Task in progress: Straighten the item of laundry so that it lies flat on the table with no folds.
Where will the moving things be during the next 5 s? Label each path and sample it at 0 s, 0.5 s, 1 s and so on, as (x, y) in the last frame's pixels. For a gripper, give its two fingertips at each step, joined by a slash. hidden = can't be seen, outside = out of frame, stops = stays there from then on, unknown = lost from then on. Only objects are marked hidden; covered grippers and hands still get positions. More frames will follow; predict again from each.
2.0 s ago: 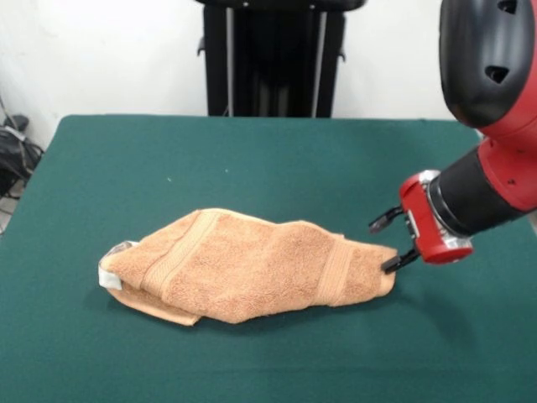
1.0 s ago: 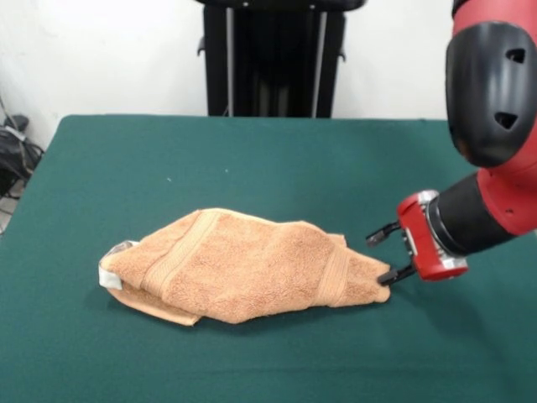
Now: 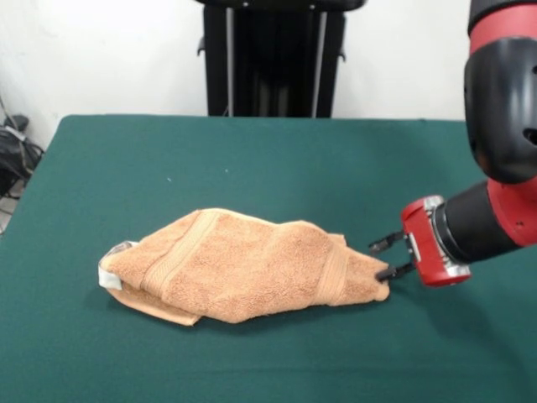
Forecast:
gripper: (377, 280)/(368, 254) (370, 275)/(370, 275) (369, 275)/(369, 275) (371, 281)/(361, 252) (371, 281)/(361, 252) (371, 281)/(362, 252) (373, 281)/(363, 252) (397, 287)/(386, 258) (404, 292)/(393, 262) stops

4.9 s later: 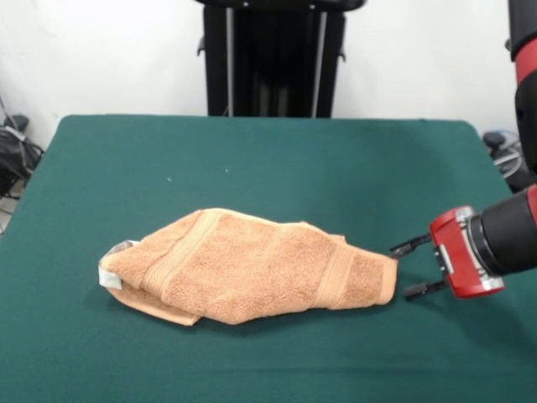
gripper: (404, 293)/(393, 263) (404, 293)/(393, 263) (404, 293)/(393, 263) (404, 293)/(393, 263) (404, 294)/(392, 264) (402, 303)/(391, 279) (396, 300)/(396, 300) (396, 299)/(395, 299) stops

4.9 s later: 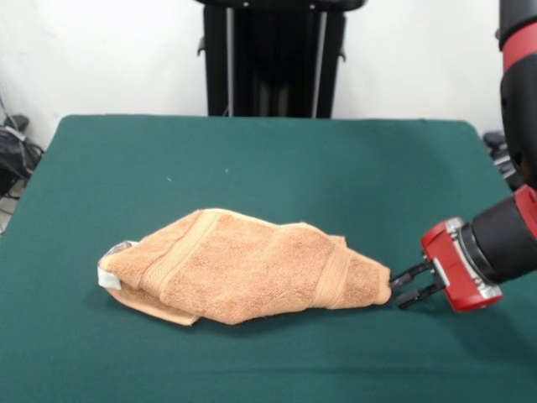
orange towel: (242, 269) (242, 269) (240, 269) (234, 269) (233, 269) (231, 269) (231, 269) (231, 269) (230, 268) (225, 268) (223, 268)
gripper: (396, 300)/(394, 295) (396, 300)/(394, 295) (395, 298)/(391, 288) (380, 288)/(373, 271) (376, 290)/(365, 260) (370, 282)/(368, 279) (369, 285)/(369, 285) (369, 285)/(369, 285) (369, 282)/(369, 282) (366, 272)/(366, 272) (360, 266)/(360, 266)

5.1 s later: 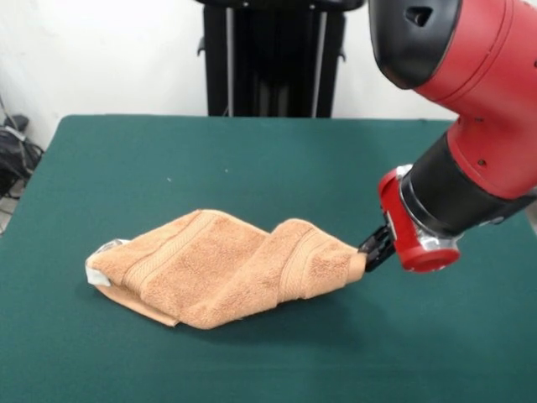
orange towel: (223, 268) (223, 269) (221, 266) (223, 260) (227, 254) (229, 253) (231, 251) (234, 245) (248, 237) (283, 233) (320, 231)
gripper: (362, 262)/(362, 262) (364, 264)/(364, 264) (348, 250)/(348, 250) (297, 201)/(297, 201) (258, 161)/(258, 161) (280, 167)/(280, 167) (296, 163)/(296, 163) (317, 154)/(317, 154) (351, 154)/(351, 154) (395, 141)/(395, 141) (424, 132)/(424, 132)

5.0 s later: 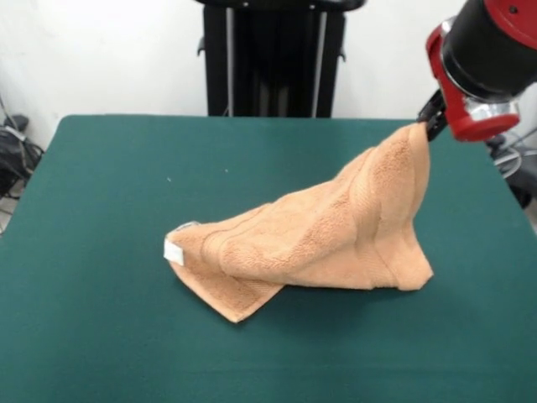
orange towel: (318, 231) (336, 228) (349, 221) (340, 222) (297, 213) (236, 208) (210, 224) (199, 264) (186, 289) (179, 300) (169, 308)
gripper: (423, 132)/(423, 132) (435, 127)/(435, 127) (427, 105)/(427, 105) (356, 104)/(356, 104) (237, 91)/(237, 91) (153, 67)/(153, 67) (137, 85)/(137, 85) (136, 150)/(136, 150) (138, 176)/(138, 176) (129, 200)/(129, 200) (109, 235)/(109, 235)

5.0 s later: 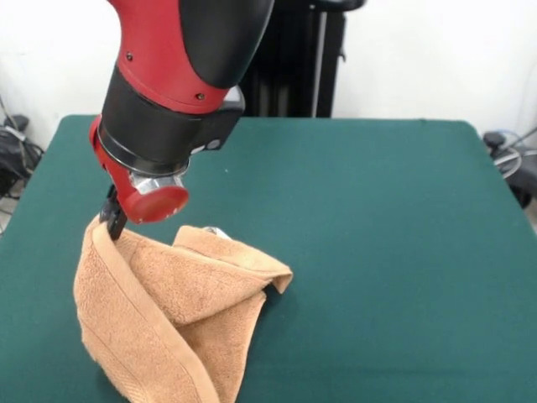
orange towel: (169, 308) (169, 306) (164, 285) (108, 262) (74, 236) (70, 218) (78, 219) (87, 202) (92, 182) (101, 161) (106, 147)
gripper: (110, 232)/(110, 232) (108, 227)/(108, 227) (73, 196)/(73, 196) (32, 153)/(32, 153) (21, 96)/(21, 96) (15, 77)/(15, 77) (45, 79)/(45, 79) (57, 63)/(57, 63) (57, 42)/(57, 42) (66, 21)/(66, 21) outside

